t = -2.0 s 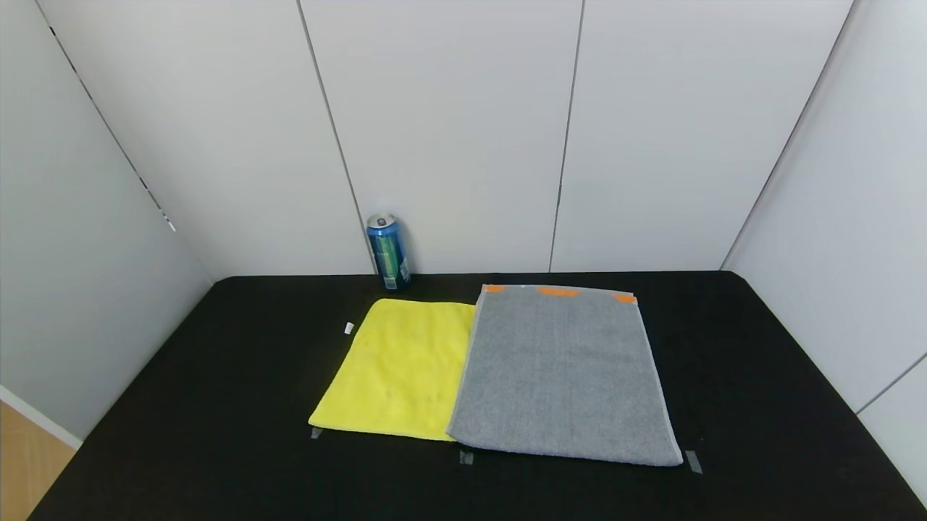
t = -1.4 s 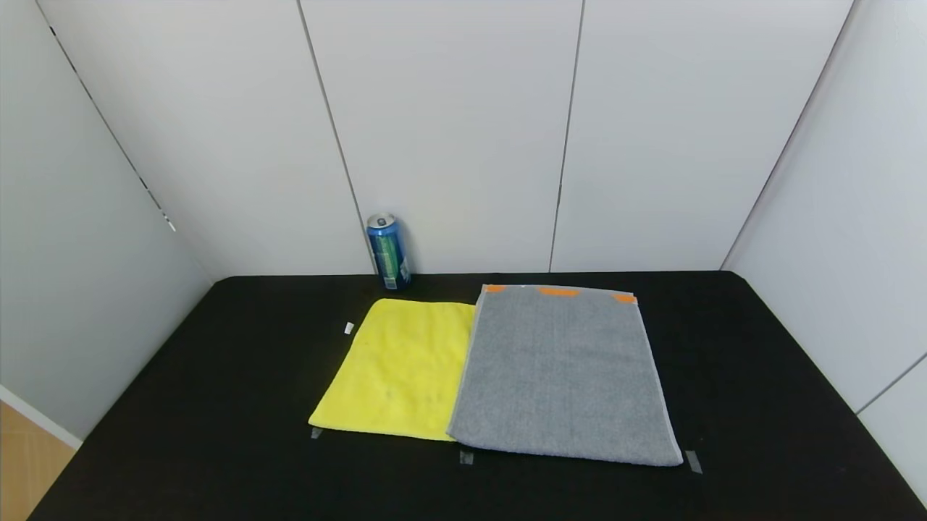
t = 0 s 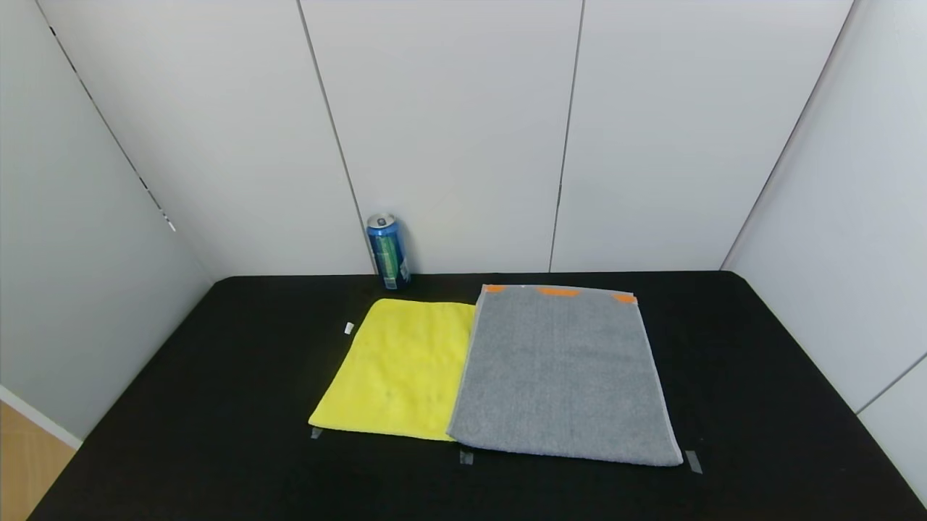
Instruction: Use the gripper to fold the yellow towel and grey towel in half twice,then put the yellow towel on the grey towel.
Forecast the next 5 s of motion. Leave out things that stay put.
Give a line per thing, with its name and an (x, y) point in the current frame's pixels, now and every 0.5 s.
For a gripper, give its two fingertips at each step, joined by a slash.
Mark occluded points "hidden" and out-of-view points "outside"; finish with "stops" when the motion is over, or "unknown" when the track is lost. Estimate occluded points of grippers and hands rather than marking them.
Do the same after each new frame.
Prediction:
robot's left gripper: outside outside/(87, 437) (99, 327)/(195, 343) (230, 320)/(305, 338) (320, 328)/(385, 344) (375, 361)/(434, 377) (410, 380)/(466, 395) (421, 396)/(474, 410) (434, 415)/(487, 432) (439, 420)/(491, 437) (446, 426)/(498, 443)
robot's right gripper: outside outside outside (852, 372)/outside (784, 383)/(864, 396) (727, 387)/(800, 401) (712, 400)/(783, 413) (710, 409)/(781, 421) (711, 415)/(784, 429) stops

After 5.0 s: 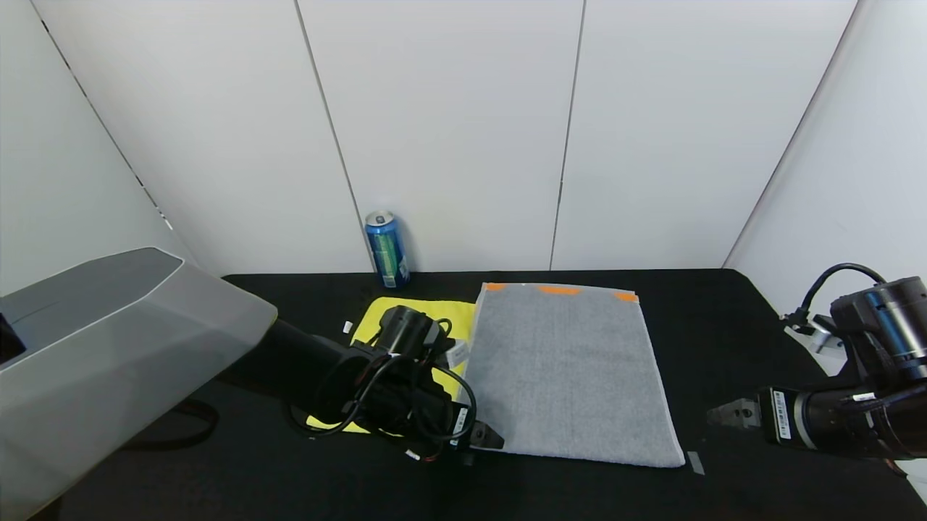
robot's left gripper: (446, 426)/(498, 443) (451, 429)/(504, 448) (465, 431)/(491, 441) (477, 439)/(479, 440) (476, 437)/(479, 437) (476, 433)/(479, 434) stops
robot's right gripper: (715, 419)/(788, 434) (718, 420)/(791, 436) (715, 420)/(788, 436) (714, 423)/(786, 439) (700, 425)/(770, 441) (673, 431)/(737, 451) (649, 435)/(711, 454) (638, 436)/(699, 455) (629, 437)/(690, 453) (641, 441)/(674, 450) (656, 447)/(660, 448)

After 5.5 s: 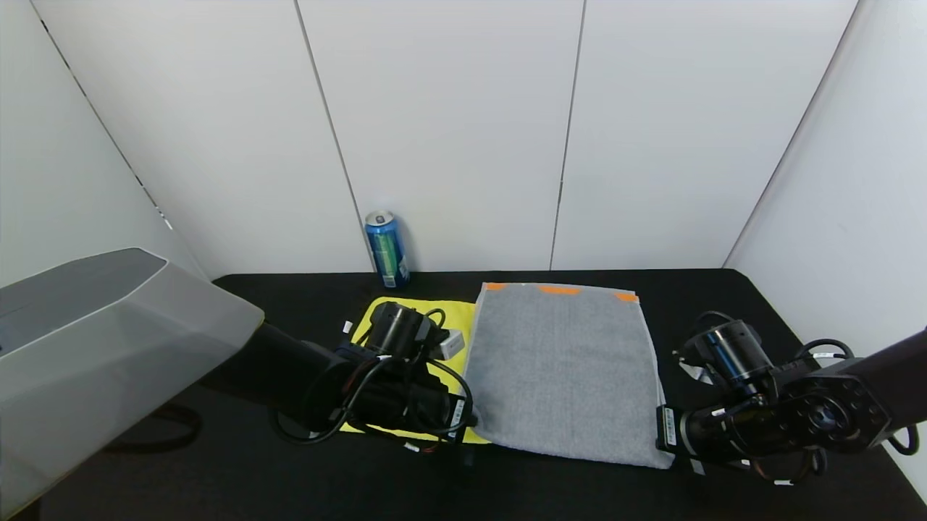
grey towel: (565, 375) (565, 376) (567, 383) (571, 394) (571, 399) (574, 396) (577, 389) (577, 387) (577, 383) stops
robot's left gripper: (469, 421)/(472, 422) (466, 415)/(469, 416) (454, 419)/(457, 420) (443, 428)/(446, 429) (437, 430)/(441, 431) (448, 414)/(451, 415) (465, 382)/(468, 383) (465, 374)/(468, 375) (471, 356)/(474, 357) (478, 342)/(481, 342) (482, 331)/(484, 332)
robot's right gripper: (661, 447)/(665, 448) (676, 445)/(680, 446) (695, 454)/(699, 455) (713, 472)/(717, 474) (719, 476)/(723, 477) (717, 463)/(721, 464) (710, 433)/(714, 435) (698, 412)/(702, 413) (692, 390)/(695, 391) (689, 375)/(692, 377) (686, 366)/(689, 368)

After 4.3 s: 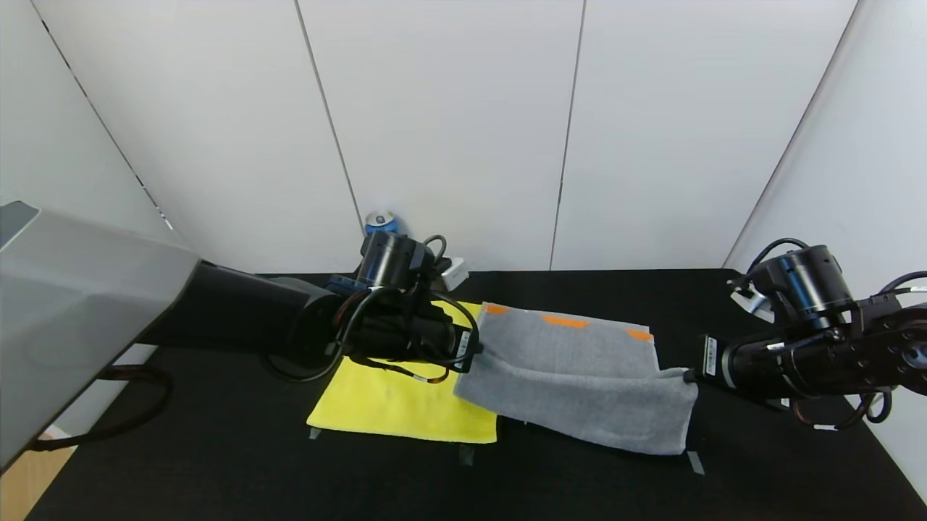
grey towel: (577, 381) (577, 378) (577, 376) (576, 373) (575, 370) (573, 366) stops
robot's left gripper: (475, 348)/(478, 349) (482, 335)/(485, 336) (482, 325)/(485, 326) (485, 324)/(487, 324) (486, 306)/(489, 306) (490, 307)/(492, 308) (478, 305)/(499, 311) (462, 291)/(500, 301) (440, 291)/(486, 301) (428, 285)/(478, 293) (427, 286)/(478, 294)
robot's right gripper: (689, 380)/(693, 381) (688, 367)/(691, 369) (684, 360)/(687, 362) (682, 356)/(685, 357) (683, 345)/(687, 346) (681, 347)/(685, 348) (666, 341)/(696, 352) (663, 331)/(709, 349) (660, 339)/(713, 361) (636, 359)/(689, 380) (623, 365)/(676, 386)

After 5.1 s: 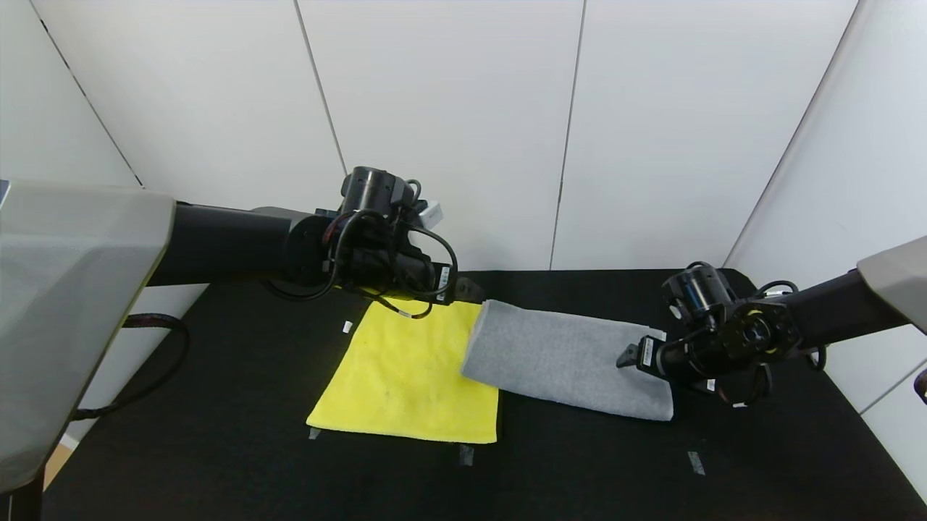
robot's right gripper: (623, 366)/(676, 387) (630, 370)/(662, 383) (643, 378)/(647, 379) (644, 379)/(648, 381) (645, 382)/(649, 383) (649, 382)/(653, 383) (644, 380)/(661, 386) (633, 376)/(672, 391) (629, 376)/(675, 393) (621, 372)/(671, 390) (616, 365)/(670, 384)

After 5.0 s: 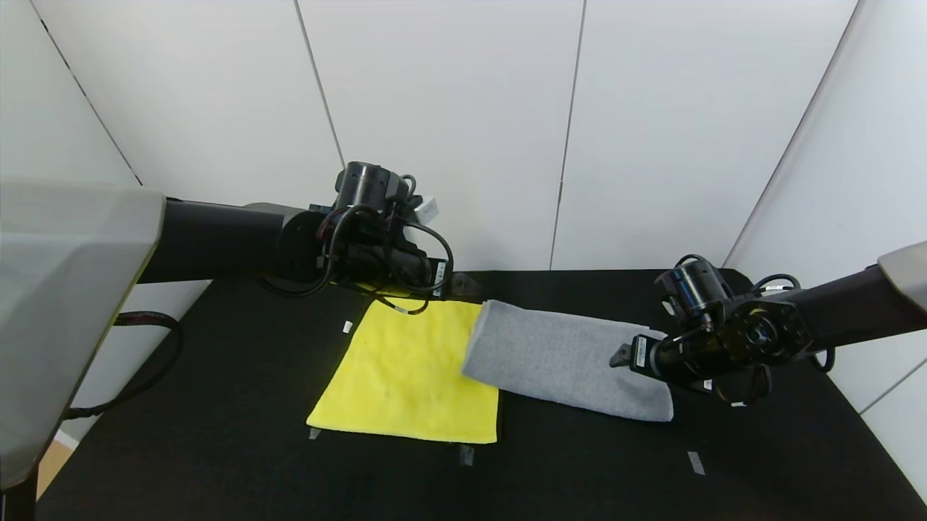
grey towel: (569, 362) (569, 362) (569, 362) (569, 362) (569, 362) (574, 361) (598, 359) (633, 356) (630, 356) (617, 357) (604, 357)
robot's right gripper: (616, 365)/(670, 384) (617, 368)/(672, 387) (615, 372)/(670, 391) (621, 376)/(661, 390) (640, 386)/(644, 387) (643, 385)/(647, 386) (676, 364)/(679, 366) (712, 350)/(716, 352) (717, 343)/(721, 345) (675, 341)/(679, 342) (633, 341)/(636, 342)

